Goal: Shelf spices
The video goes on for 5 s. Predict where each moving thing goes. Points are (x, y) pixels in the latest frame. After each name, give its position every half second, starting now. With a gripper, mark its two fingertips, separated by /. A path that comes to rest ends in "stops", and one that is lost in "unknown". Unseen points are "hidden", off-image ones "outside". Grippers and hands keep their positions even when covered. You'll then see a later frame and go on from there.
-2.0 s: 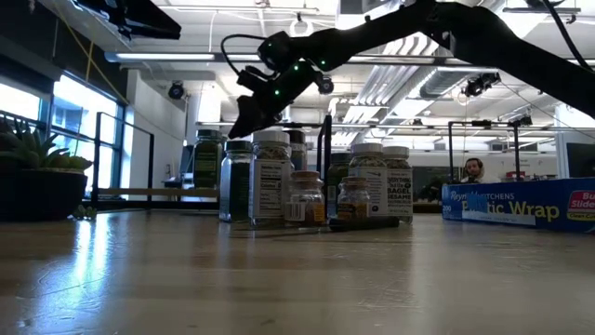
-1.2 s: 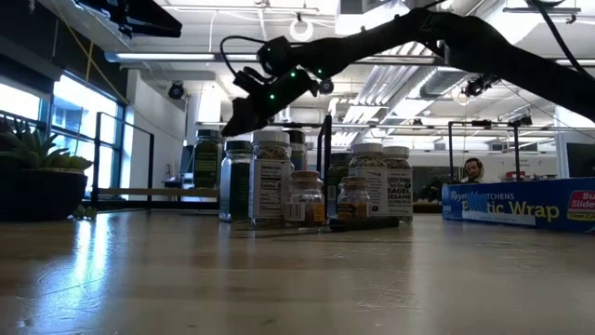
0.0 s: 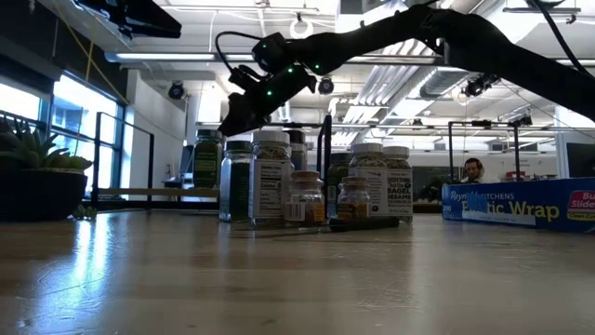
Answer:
robot's right gripper: (216, 134)/(224, 134) (217, 130)/(226, 130) (219, 134)/(228, 133) (207, 128)/(216, 128) (210, 131)/(219, 131) (212, 132)/(221, 132) (213, 119)/(222, 118) (221, 134)/(230, 133) (221, 121)/(230, 121) (223, 138)/(231, 138) (221, 138)/(229, 138)

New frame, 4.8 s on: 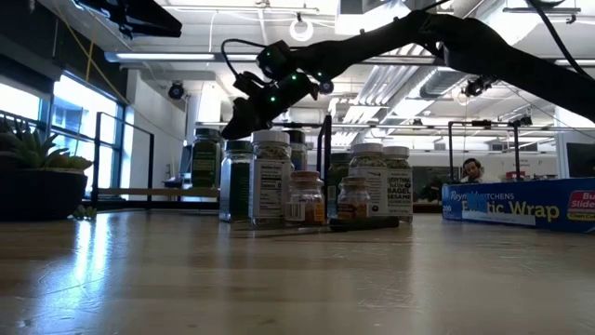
robot's left gripper: (183, 35)/(183, 29) (185, 57)/(187, 52) (186, 93)/(188, 90) (171, 48)/(173, 40) stops
robot's right gripper: (220, 137)/(228, 137) (233, 104)/(240, 104) (204, 79)/(215, 80) (176, 138)/(187, 136) (183, 143)/(193, 140) (181, 139)/(192, 137) (181, 125)/(191, 123) (196, 161)/(206, 158) (190, 155)/(200, 153) (185, 149)/(195, 147) (190, 47)/(202, 47)

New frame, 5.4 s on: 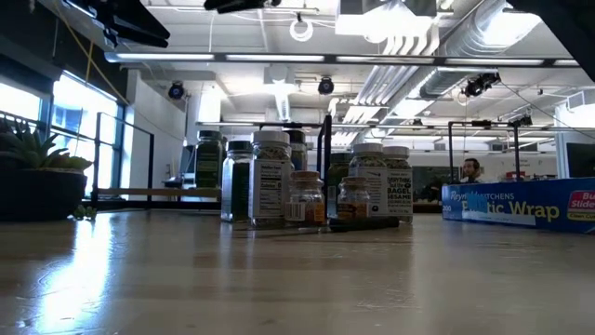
green herb jar with dark green lid: (238, 181) (238, 181) (238, 181) (238, 181) (238, 181) (235, 180) (227, 179) (195, 195) (176, 207) (175, 207) (169, 69)
robot's left gripper: (169, 46)/(171, 39) (170, 46)/(171, 39) (170, 46)/(171, 39) (170, 46)/(171, 39) (170, 46)/(171, 39) (170, 46)/(171, 39) (170, 46)/(172, 38) (170, 46)/(172, 38) (170, 48)/(172, 39) (169, 7)/outside outside
robot's right gripper: (205, 6)/(216, 9) outside outside (216, 49)/(223, 62) (230, 125)/(230, 126) (242, 129)/(243, 142) (246, 128)/(248, 141) (248, 125)/(251, 140) (170, 174)/(191, 173) (167, 223)/(184, 220) outside/(174, 25)

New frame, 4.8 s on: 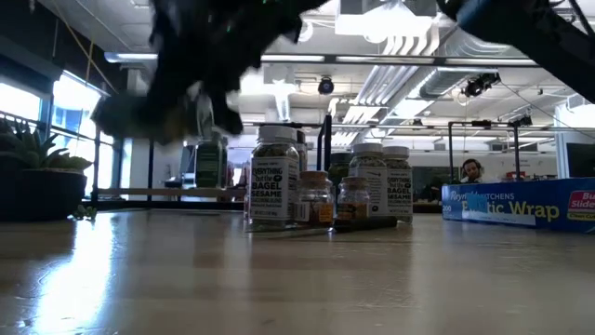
green herb jar with dark green lid: (153, 114) (193, 2) (194, 1) (199, 4) (212, 17) (205, 4) (197, 0) hidden hidden hidden hidden
robot's left gripper: outside outside outside outside (213, 18)/(188, 11) (228, 42)/(211, 46) (220, 18)/(205, 22) outside outside outside outside
robot's right gripper: (143, 112)/(159, 135) outside/(187, 13) outside outside/(194, 18) outside/(205, 26) outside/(193, 9) outside/(187, 4) outside/(197, 9) outside outside outside

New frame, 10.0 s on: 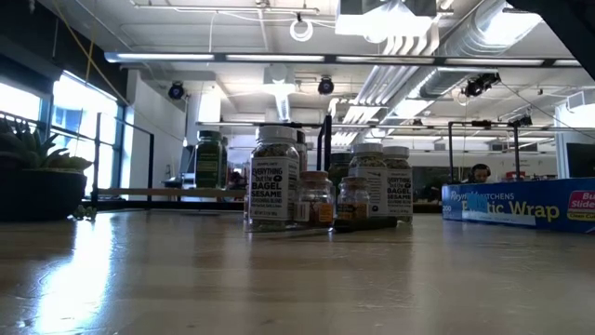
green herb jar with dark green lid: hidden hidden (169, 0) (172, 2) (176, 5) (199, 32) (226, 63) (249, 90) (240, 70) (231, 50) (234, 42)
robot's left gripper: outside outside outside (175, 21)/(164, 13) (176, 21)/(164, 12) (175, 25)/(164, 16) (165, 50)/(171, 44) (197, 74)/(205, 73) (211, 66)/(212, 64) (211, 69)/(212, 67) (204, 62)/(205, 58)
robot's right gripper: outside outside outside outside outside outside (251, 79)/(256, 82) (252, 76)/(254, 82) (228, 42)/(227, 49) (221, 28)/(221, 35) outside/(221, 7)

